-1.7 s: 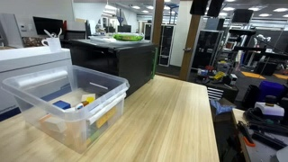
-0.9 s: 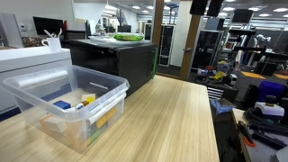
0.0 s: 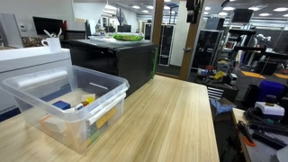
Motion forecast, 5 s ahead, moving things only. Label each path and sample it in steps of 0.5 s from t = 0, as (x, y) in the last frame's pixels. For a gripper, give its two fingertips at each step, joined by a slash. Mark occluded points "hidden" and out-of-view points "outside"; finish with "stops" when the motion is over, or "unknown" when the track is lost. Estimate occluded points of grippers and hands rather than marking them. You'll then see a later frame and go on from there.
black microwave door with green handle: (137, 68) (137, 68) (137, 68) (137, 68) (137, 68) (137, 68) (137, 68) (141, 70) (151, 73) (153, 74) (153, 74)
green food packet: (128, 37) (128, 37) (128, 37) (128, 37) (128, 37) (128, 37) (128, 37) (129, 37) (134, 37) stops
clear plastic lid: (119, 40) (119, 40) (119, 40) (119, 40) (119, 40) (119, 40) (119, 40) (121, 40) (126, 41) stops
black robot gripper: (189, 23)/(194, 23) (186, 28)/(189, 29) (176, 35)/(178, 36) (165, 42)/(167, 42) (157, 48)/(160, 49) (152, 52)/(155, 53) (152, 51)/(154, 52) (160, 52)/(162, 53) (182, 54)/(184, 55) (200, 35)/(204, 35) (175, 17)/(183, 18)

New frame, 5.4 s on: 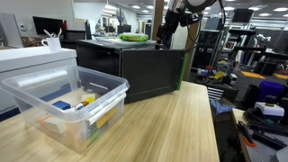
black microwave door with green handle: (153, 74) (160, 78) (170, 92) stops
green food packet: (134, 37) (134, 37) (134, 37) (134, 37) (134, 37) (134, 37) (136, 37) (141, 38) (144, 38) (134, 32) (137, 19)
clear plastic lid: (126, 41) (126, 41) (126, 41) (126, 41) (126, 41) (126, 41) (128, 41) (132, 42) (135, 42) (127, 43) (126, 43)
black robot gripper: (158, 46)/(162, 48) (181, 57)/(185, 58) (207, 49)/(212, 50) (175, 43)/(179, 43) (143, 38)/(146, 36) (132, 41)/(136, 38) (135, 41)/(138, 39) (141, 41)/(144, 38) (146, 40)/(148, 37) (138, 33)/(141, 31) (142, 21)/(144, 20)

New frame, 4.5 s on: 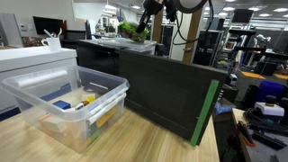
green food packet: (134, 31) (137, 18) (157, 18) (180, 36) (192, 53) (185, 63) (178, 67) hidden hidden hidden hidden
clear plastic lid: (127, 43) (126, 43) (126, 43) (126, 43) (126, 43) (126, 43) (125, 43) (123, 43) (121, 42) stops
black robot gripper: (138, 33)/(140, 31) (142, 21)/(145, 19) (163, 16)/(167, 17) (186, 32)/(190, 33) (195, 50)/(200, 51) (187, 60)/(192, 61) (174, 62)/(179, 64) (161, 60)/(166, 62) (148, 58)/(153, 61) (143, 59)/(147, 62) (149, 64)/(154, 66)

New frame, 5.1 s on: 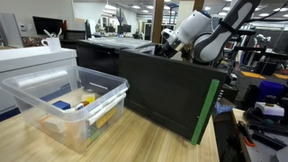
black robot gripper: (150, 64)/(155, 67) (160, 66)/(164, 68) (169, 70)/(174, 72) (179, 74)/(183, 75) (183, 74)/(188, 75) (183, 79)/(188, 80) (181, 84)/(186, 86) (179, 90)/(184, 91) (172, 90)/(177, 92) (165, 90)/(170, 92) (159, 89)/(164, 92)

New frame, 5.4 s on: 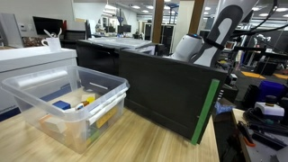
black robot gripper: (158, 89)/(162, 91) (156, 89)/(161, 91) (156, 89)/(161, 91) (152, 80)/(157, 82) (147, 68)/(151, 71) (142, 71)/(147, 73) (134, 69)/(139, 72) (130, 68)/(136, 70) (135, 70)/(144, 73) (141, 72)/(151, 76) (151, 75)/(163, 79)

